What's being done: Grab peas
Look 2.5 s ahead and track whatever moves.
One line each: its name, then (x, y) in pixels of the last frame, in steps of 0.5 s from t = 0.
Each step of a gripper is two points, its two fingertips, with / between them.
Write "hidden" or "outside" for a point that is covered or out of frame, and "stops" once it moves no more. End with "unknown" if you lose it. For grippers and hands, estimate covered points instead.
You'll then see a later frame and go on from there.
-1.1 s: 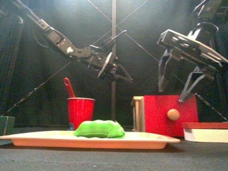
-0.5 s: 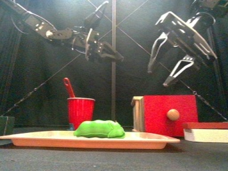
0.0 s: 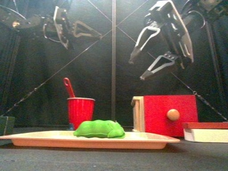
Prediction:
green toy pea pod: (99, 129) (99, 129) (99, 129) (100, 129) (100, 129) (99, 123)
left gripper: (102, 37)/(101, 36) (88, 33)/(88, 30) (86, 32)/(86, 30) stops
right gripper: (131, 63)/(142, 79) (109, 85)/(121, 97) (96, 105)/(108, 112) (100, 125)/(110, 126) (103, 137)/(109, 134) (100, 124)/(105, 121)

